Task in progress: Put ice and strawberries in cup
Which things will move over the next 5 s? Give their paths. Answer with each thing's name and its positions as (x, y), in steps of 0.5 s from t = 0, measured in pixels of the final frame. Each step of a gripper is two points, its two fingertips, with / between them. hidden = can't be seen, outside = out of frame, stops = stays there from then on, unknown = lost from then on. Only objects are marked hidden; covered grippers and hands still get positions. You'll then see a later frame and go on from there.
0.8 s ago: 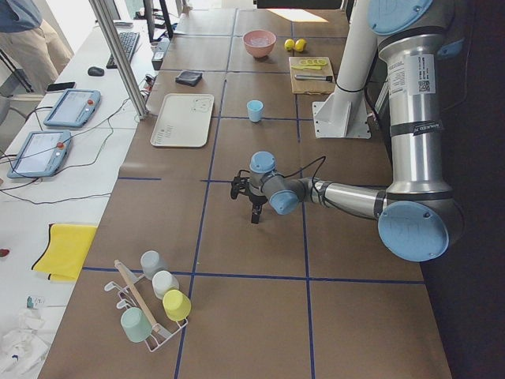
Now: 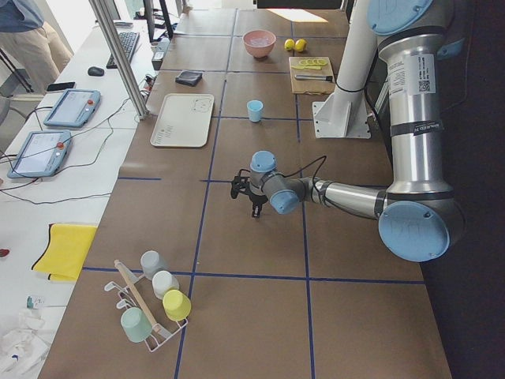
small red strawberry: (256, 216) (257, 201) (258, 179) (259, 144) (261, 117) hidden hidden hidden hidden hidden hidden
robot's left gripper: (256, 218)/(258, 210) (257, 207)/(259, 201) (259, 184)/(260, 177) (260, 148)/(262, 143) (265, 117)/(265, 112) (256, 103)/(256, 99) (250, 102)/(250, 98) (252, 104)/(252, 100) (253, 104)/(253, 97) (254, 106)/(254, 95) (248, 124)/(252, 111)

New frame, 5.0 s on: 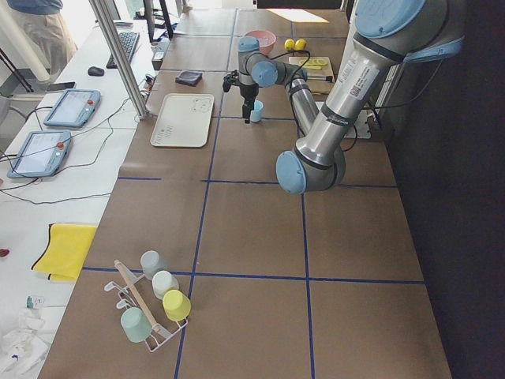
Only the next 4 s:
robot's left gripper: (248, 123)/(252, 111) (227, 143)/(235, 128) (222, 171)/(229, 151) (223, 215)/(227, 190) (227, 255)/(229, 228) (231, 278)/(234, 249) (231, 280)/(235, 252) (234, 285)/(237, 256) (234, 284)/(237, 255)

